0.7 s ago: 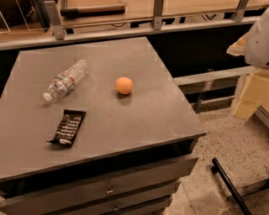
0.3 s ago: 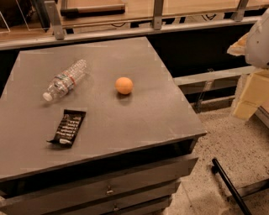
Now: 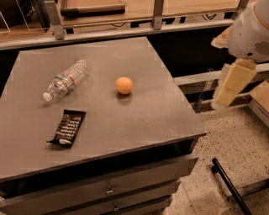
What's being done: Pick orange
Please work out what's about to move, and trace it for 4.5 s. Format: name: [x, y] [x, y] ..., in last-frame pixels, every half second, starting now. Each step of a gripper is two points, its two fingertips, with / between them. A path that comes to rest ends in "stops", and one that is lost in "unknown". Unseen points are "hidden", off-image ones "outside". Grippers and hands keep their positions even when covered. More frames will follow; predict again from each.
orange: [124, 86] [124, 86] [124, 86] [124, 86] [124, 86] [124, 86] [124, 86] [124, 86] [124, 86] [130, 79]
robot gripper: [216, 107]/[213, 43] [176, 85]/[171, 35] [161, 78]/[156, 33] [157, 81]/[150, 37] [147, 88]/[140, 45] [137, 95]/[129, 53] [129, 98]/[122, 63] [124, 97]/[117, 72] [120, 94]/[115, 79] [127, 87]/[122, 72]

